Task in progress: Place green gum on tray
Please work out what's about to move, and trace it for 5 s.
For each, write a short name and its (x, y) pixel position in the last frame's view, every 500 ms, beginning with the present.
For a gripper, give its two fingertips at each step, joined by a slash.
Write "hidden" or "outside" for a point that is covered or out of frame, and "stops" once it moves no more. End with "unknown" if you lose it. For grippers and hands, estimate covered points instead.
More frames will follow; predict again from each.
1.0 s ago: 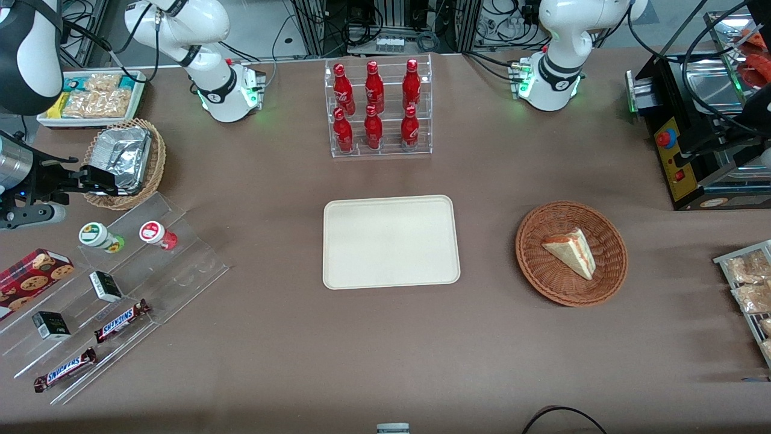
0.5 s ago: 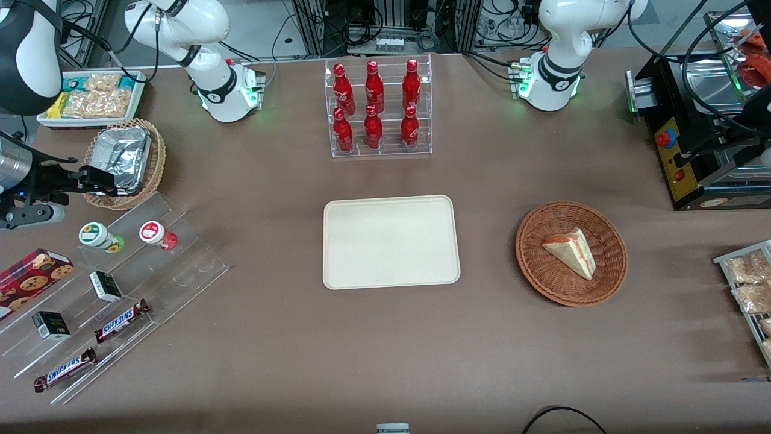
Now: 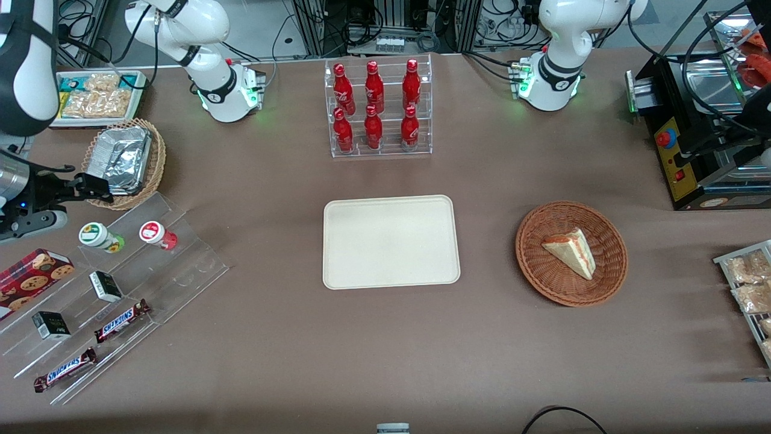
green gum canister with white lid: (101, 237) (101, 237) (101, 237) (101, 237) (101, 237) (101, 237) (106, 237) (146, 233) (207, 226) (242, 222) hidden
gripper: (67, 213)/(110, 200) (55, 232)/(91, 207) (61, 241)/(94, 213) (73, 245)/(105, 219) (83, 246)/(110, 223) (89, 244)/(107, 228) (86, 244)/(105, 227) (121, 238)/(141, 223) (190, 228)/(212, 217) (256, 221)/(279, 215) (317, 223)/(339, 222)

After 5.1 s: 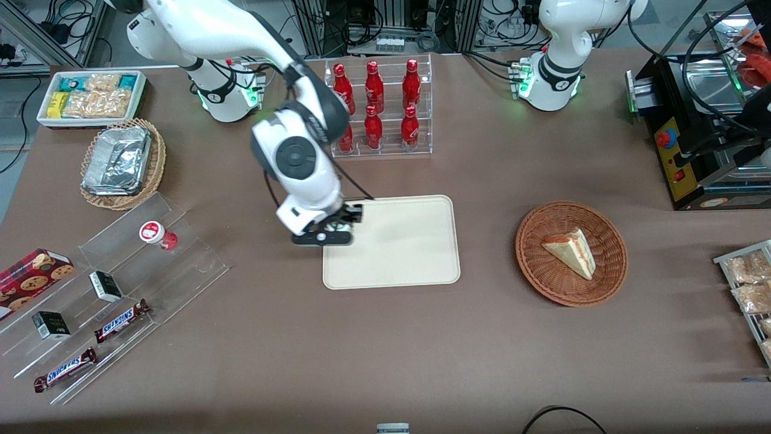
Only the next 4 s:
gripper: (330, 224)/(351, 224) (370, 226)/(390, 228) (374, 232)/(394, 234) (372, 236)/(395, 238) (366, 240)/(398, 241) (355, 237)/(389, 237) (306, 229)/(343, 226) (248, 229)/(287, 222) (154, 226)/(193, 228)

